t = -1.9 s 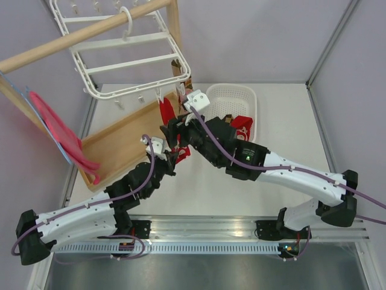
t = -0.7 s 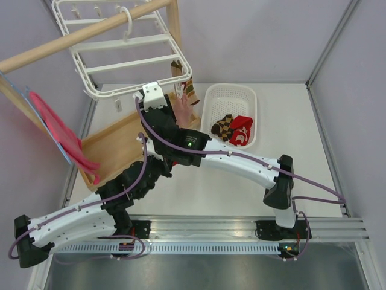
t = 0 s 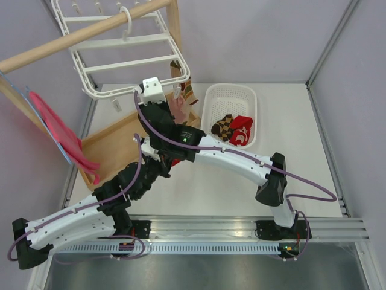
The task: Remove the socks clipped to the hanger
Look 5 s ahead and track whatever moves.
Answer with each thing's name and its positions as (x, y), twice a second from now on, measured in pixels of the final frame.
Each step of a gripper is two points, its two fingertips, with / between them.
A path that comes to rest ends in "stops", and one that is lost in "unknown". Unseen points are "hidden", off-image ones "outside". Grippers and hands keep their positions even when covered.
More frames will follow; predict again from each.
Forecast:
red patterned sock: (168, 137) (169, 137) (172, 144) (177, 163) (173, 167) (183, 166) (215, 141) (237, 126) (233, 133) stops
pink sock: (178, 111) (181, 109) (183, 108) (182, 108) (188, 105) (188, 100) stops
robot's left gripper: (175, 153)/(175, 153) (175, 153)/(175, 153) (175, 154)/(175, 154) (176, 154)/(176, 154) (175, 155)/(175, 155) (182, 162)/(182, 162) (216, 143)/(216, 143) (238, 117)/(238, 117) (224, 119)/(244, 125) (200, 139)/(221, 148) (173, 126)/(195, 129)
robot's right gripper: (159, 99)/(159, 99) (151, 98)/(165, 94) (153, 94)/(166, 92) (158, 90)/(159, 90) (154, 98)/(175, 95) (181, 122)/(202, 118) (239, 117)/(257, 121) (253, 122)/(270, 127) (254, 127)/(271, 132) (252, 131)/(269, 135) (244, 132)/(260, 135)

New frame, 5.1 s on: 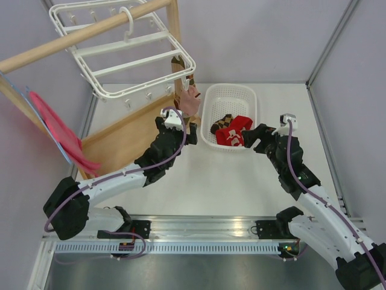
white clip hanger: (122, 48) (123, 49) (122, 48) (122, 48) (123, 49) (123, 49) (123, 48) (123, 47) (117, 47) (113, 50) (113, 50)
pink sock: (189, 101) (188, 102) (188, 101) (181, 101) (190, 103) (187, 101) (181, 104) (175, 109) (154, 128) (157, 139) (155, 141)
beige striped sock: (191, 97) (192, 97) (192, 97) (192, 97) (192, 97) (192, 97) (191, 98) (190, 100) (179, 107) (169, 116) (173, 121)
striped sock with maroon toe: (179, 85) (180, 85) (180, 85) (180, 85) (180, 85) (180, 85) (180, 85) (180, 86) (172, 99) (167, 109) (168, 109)
robot's left gripper: (174, 120)/(195, 124) (178, 113)/(199, 117) (191, 112)/(191, 112) (179, 111)/(199, 115) (177, 111)/(198, 114) (177, 107)/(198, 109) (185, 101)/(185, 101) (179, 111)/(179, 111) (161, 135)/(161, 135) (171, 150)/(171, 150) (169, 151)/(169, 151)
robot's right gripper: (243, 131)/(259, 134) (242, 132)/(257, 134) (239, 133)/(255, 135) (238, 134)/(253, 135) (236, 134)/(251, 136) (232, 135)/(247, 136) (233, 134)/(248, 134) (231, 136)/(245, 136) (195, 147)/(207, 141) (163, 133)/(172, 123) (146, 122)/(155, 112)

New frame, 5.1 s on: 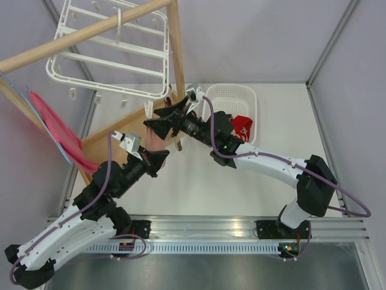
white clip hanger: (113, 50) (112, 50) (111, 51) (110, 51) (110, 50) (110, 50) (111, 50) (110, 50) (109, 50) (112, 51) (121, 51)
pink sock: (155, 141) (153, 142) (151, 143) (151, 145) (152, 147) (151, 148) (151, 150) (151, 154) (151, 159) (151, 161) (152, 167)
beige striped sock: (173, 121) (170, 122) (172, 121) (168, 122) (169, 116) (167, 123) (170, 118) (170, 120) (170, 123) (172, 120) (185, 103)
striped sock with maroon toe: (168, 109) (168, 109) (168, 109) (167, 109) (165, 107) (166, 107) (167, 107) (167, 107) (167, 108) (169, 106) (178, 90)
robot's left gripper: (169, 150)/(169, 150) (166, 151)/(166, 151) (164, 152)/(164, 152) (166, 154)/(166, 154) (168, 157)/(168, 157) (167, 157)/(167, 157) (166, 157)/(166, 157) (167, 157)/(167, 157) (167, 158)/(167, 158) (166, 159)/(166, 159) (165, 165)/(165, 165)
robot's right gripper: (145, 121)/(154, 111) (138, 118)/(144, 108) (140, 117)/(142, 108) (141, 116)/(142, 108) (138, 116)/(139, 112) (137, 115)/(137, 112) (139, 111)/(138, 108) (140, 107)/(139, 104) (141, 103)/(141, 103) (144, 112)/(144, 106) (159, 134)/(161, 128)

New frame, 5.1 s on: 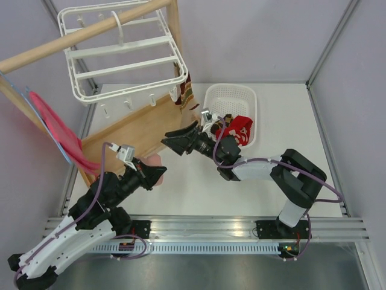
pink sock: (153, 168) (172, 172) (209, 143) (224, 116) (214, 119) (213, 125) stops
beige striped sock: (188, 99) (186, 97) (185, 91) (187, 91) (187, 97) (185, 104) (183, 105) (183, 104) (183, 107) (182, 110) (184, 115)
striped sock with maroon toe: (180, 86) (174, 89) (172, 85) (173, 86) (175, 88) (177, 90) (178, 92) stops
robot's left gripper: (166, 167)/(166, 167) (180, 174)/(180, 174) (215, 149)/(215, 149) (237, 119)/(237, 119) (215, 111)/(233, 115) (216, 121)/(235, 127) (192, 138)/(212, 145) (168, 127)/(188, 128) (173, 123)/(191, 125) (187, 123)/(189, 123) (188, 128)/(188, 128)
robot's right gripper: (162, 140)/(166, 134) (184, 146)/(195, 142) (250, 140)/(265, 145) (257, 147)/(273, 152) (262, 147)/(279, 152) (261, 147)/(279, 152) (258, 147)/(275, 152) (253, 147)/(270, 151) stops

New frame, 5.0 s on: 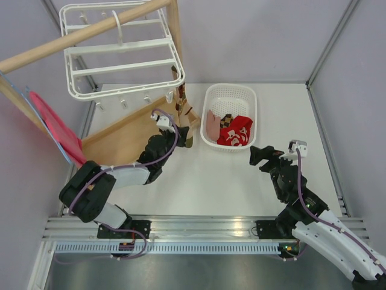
white clip hanger: (121, 51) (121, 52) (112, 48) (116, 50) stops
beige striped sock: (184, 115) (182, 126) (177, 138) (177, 137) (176, 137) stops
striped sock with maroon toe: (179, 94) (178, 94) (170, 109) (169, 107) (172, 106) (171, 106) (173, 106) stops
robot's left gripper: (188, 126)/(188, 126) (185, 143)/(185, 143) (183, 156)/(183, 156) (182, 155)/(182, 155) (180, 155)/(180, 155) (178, 155)/(178, 155) stops
robot's right gripper: (251, 146)/(269, 150) (244, 148)/(261, 150) (208, 118)/(229, 115) (169, 121)/(194, 113) (160, 115)/(185, 106) (165, 103)/(190, 96) (163, 98)/(186, 91) (163, 93)/(180, 88) (168, 90)/(168, 90) (160, 89)/(173, 86) (157, 86)/(174, 82)

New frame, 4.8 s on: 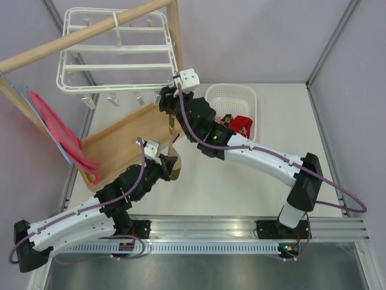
beige striped sock: (174, 138) (174, 138) (174, 138) (174, 139) (175, 139) (171, 166) (170, 175) (170, 173) (176, 176) (215, 147) (234, 114)
striped sock with maroon toe: (174, 106) (175, 107) (176, 107) (176, 107) (177, 107) (178, 107) (178, 100) (180, 92) (180, 87) stops
robot's left gripper: (176, 156)/(176, 156) (176, 156)/(176, 156) (176, 157)/(176, 157) (176, 158)/(176, 158) (177, 159)/(177, 159) (176, 160)/(176, 160) (176, 160)/(176, 160) (171, 163)/(171, 163) (176, 168)/(176, 168) (220, 140)/(220, 140) (239, 94)/(239, 94)
robot's right gripper: (159, 88)/(173, 84) (159, 86)/(176, 81) (170, 84)/(174, 83) (166, 83)/(182, 79) (169, 82)/(181, 78) (174, 80)/(178, 79) (168, 88)/(186, 82) (189, 120)/(206, 115) (228, 137)/(242, 139) (250, 139)/(260, 145) (253, 144)/(262, 150)

